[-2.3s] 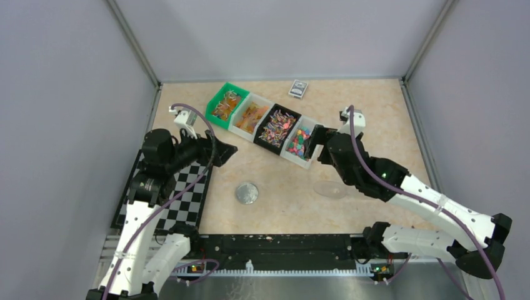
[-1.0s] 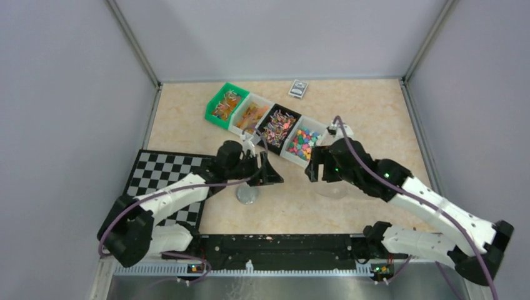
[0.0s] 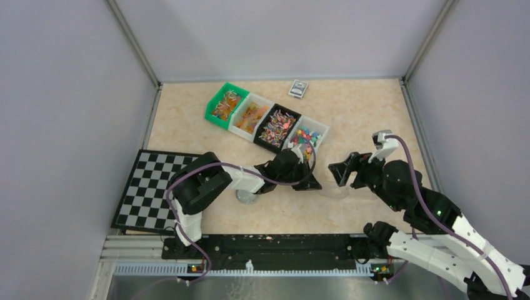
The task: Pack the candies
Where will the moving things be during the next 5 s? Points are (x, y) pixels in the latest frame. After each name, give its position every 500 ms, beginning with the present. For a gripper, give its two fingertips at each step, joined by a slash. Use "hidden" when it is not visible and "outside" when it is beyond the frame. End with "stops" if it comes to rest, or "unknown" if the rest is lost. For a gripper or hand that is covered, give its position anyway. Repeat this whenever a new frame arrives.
clear plastic scoop: (343, 191) (330, 196) (318, 202) (306, 207) (293, 184) (280, 164) (271, 156) (269, 156) (268, 158) (273, 155) (279, 157)
robot's left gripper: (320, 187)/(321, 187) (295, 168)/(295, 168) (280, 179)/(280, 179) (282, 184)/(282, 184) (265, 155)/(280, 164) (256, 150)/(273, 161) (252, 147)/(268, 161) (259, 151)/(272, 164) (261, 156)/(266, 160) stops
robot's right gripper: (330, 164)/(349, 161) (316, 173)/(334, 168) (300, 180)/(309, 174) (291, 189)/(295, 186) (297, 177)/(298, 177) (288, 155)/(288, 156) (282, 160)/(282, 161) (279, 160)/(279, 161) (279, 161)/(281, 166) (298, 150)/(307, 159) (299, 152)/(301, 158)

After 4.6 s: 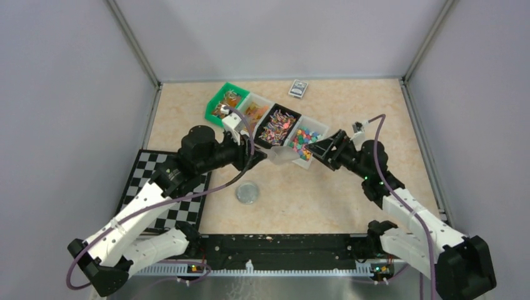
clear plastic scoop: (275, 154) (280, 157) (282, 157) (283, 162) (282, 163) (277, 155) (257, 152) (243, 155) (237, 155) (233, 153) (219, 147)
clear round jar: hidden hidden hidden hidden hidden hidden (354, 162) (354, 162) (355, 163) (351, 167) (321, 178)
robot's left gripper: (262, 150)/(266, 154) (265, 154)/(268, 158) (268, 153)/(271, 158) (266, 161)/(272, 173) (268, 162)/(270, 167) (263, 156)/(266, 161) (245, 152)/(250, 155) (232, 162)/(237, 165) (228, 160)/(234, 163) (226, 159)/(231, 162) (211, 156)/(218, 157)
robot's right gripper: (305, 146)/(312, 154) (299, 154)/(300, 157) (300, 156)/(300, 157) (299, 157)/(299, 158) (300, 160)/(300, 161) (302, 156)/(302, 169) (324, 139)/(336, 146) (342, 153)/(352, 154) (345, 157)/(352, 157) (346, 163)/(346, 163) (309, 179)/(309, 179)

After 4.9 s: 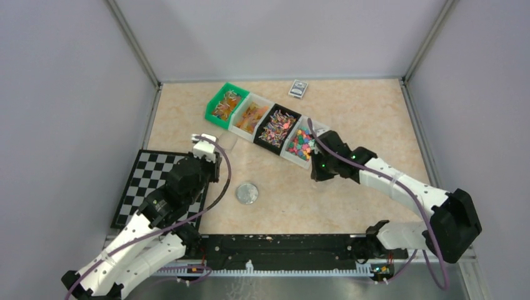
clear plastic scoop: (221, 148) (211, 145) (212, 145) (218, 141) (231, 115) (236, 106) (240, 105) (244, 107) (247, 110) (247, 113) (246, 117)
clear round jar: (325, 176) (299, 190) (293, 192) stops
robot's left gripper: (214, 156)/(220, 158) (204, 154)/(210, 155) (205, 154)/(212, 156) (211, 151)/(217, 153) (223, 131)/(230, 133) (226, 124)/(232, 126) (229, 117)/(235, 118) (234, 122)/(239, 123) (237, 120)/(242, 122) (236, 133)/(241, 135) (237, 133)/(241, 135)
robot's right gripper: (312, 176)/(313, 176) (287, 193)/(287, 193) (276, 189)/(286, 186) (302, 145)/(319, 149) (323, 139)/(333, 146) (319, 138)/(326, 143) (319, 142)/(320, 142) stops

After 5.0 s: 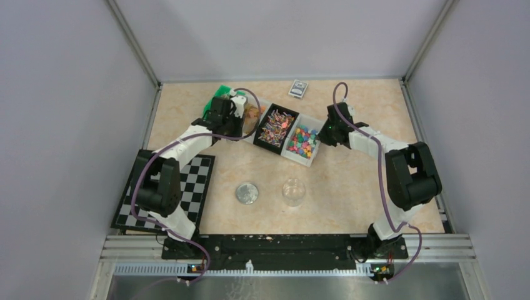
clear plastic scoop: (246, 117) (243, 120) (241, 115) (239, 111) (251, 128) (265, 151) (264, 169) (268, 186) (271, 194) stops
robot's left gripper: (237, 133)/(241, 135) (237, 137)/(241, 138) (236, 135)/(241, 137) (231, 126)/(237, 127) (236, 135)/(242, 136) (250, 166)/(255, 169) (247, 188)/(252, 191) (248, 199)/(252, 202) (252, 203)/(255, 206) (257, 196)/(261, 200) (255, 198)/(259, 202)
robot's right gripper: (317, 139)/(318, 139) (316, 138)/(317, 139) (316, 138)/(317, 139) (309, 134)/(319, 141) (310, 127)/(327, 134) (323, 130)/(342, 136) (327, 131)/(347, 137) (330, 131)/(350, 136) stops

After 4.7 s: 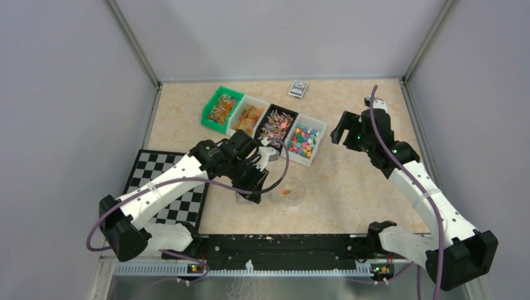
clear plastic scoop: (275, 192) (274, 192) (273, 192) (259, 157) (242, 120) (236, 113) (239, 114) (241, 115) (244, 115) (246, 119) (247, 119)
robot's left gripper: (255, 198)/(259, 201) (256, 197)/(259, 200) (255, 196)/(259, 199) (252, 174)/(257, 177) (224, 133)/(230, 135) (224, 125)/(229, 127) (228, 127)/(233, 128) (226, 128)/(232, 130) (233, 129)/(238, 130) (234, 135)/(239, 137) (235, 133)/(240, 134)
robot's right gripper: (332, 134)/(353, 139) (332, 134)/(353, 139) (332, 135)/(352, 141) (330, 137)/(349, 142) (322, 144)/(336, 150) (321, 147)/(331, 153) (315, 139)/(324, 144) (314, 138)/(322, 142) stops

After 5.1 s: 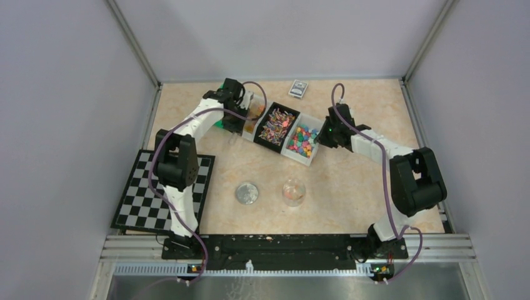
clear plastic scoop: (247, 119) (249, 121) (257, 133) (263, 156) (268, 179) (267, 193) (270, 197) (272, 198) (273, 198) (277, 196) (278, 196)
robot's left gripper: (235, 133)/(240, 134) (233, 129)/(238, 130) (251, 152)/(255, 155) (259, 174)/(263, 177) (256, 193)/(260, 196) (253, 209)/(257, 212) (256, 212)/(260, 214) (256, 215)/(261, 217) (258, 215)/(263, 217) stops
robot's right gripper: (315, 140)/(318, 141) (313, 136)/(321, 139) (308, 124)/(321, 129) (304, 132)/(315, 136) (309, 136)/(321, 140) (309, 151)/(319, 154) (307, 169)/(317, 171) (311, 168)/(321, 169) (313, 166)/(323, 167) (314, 173)/(323, 174) (312, 176)/(321, 177)

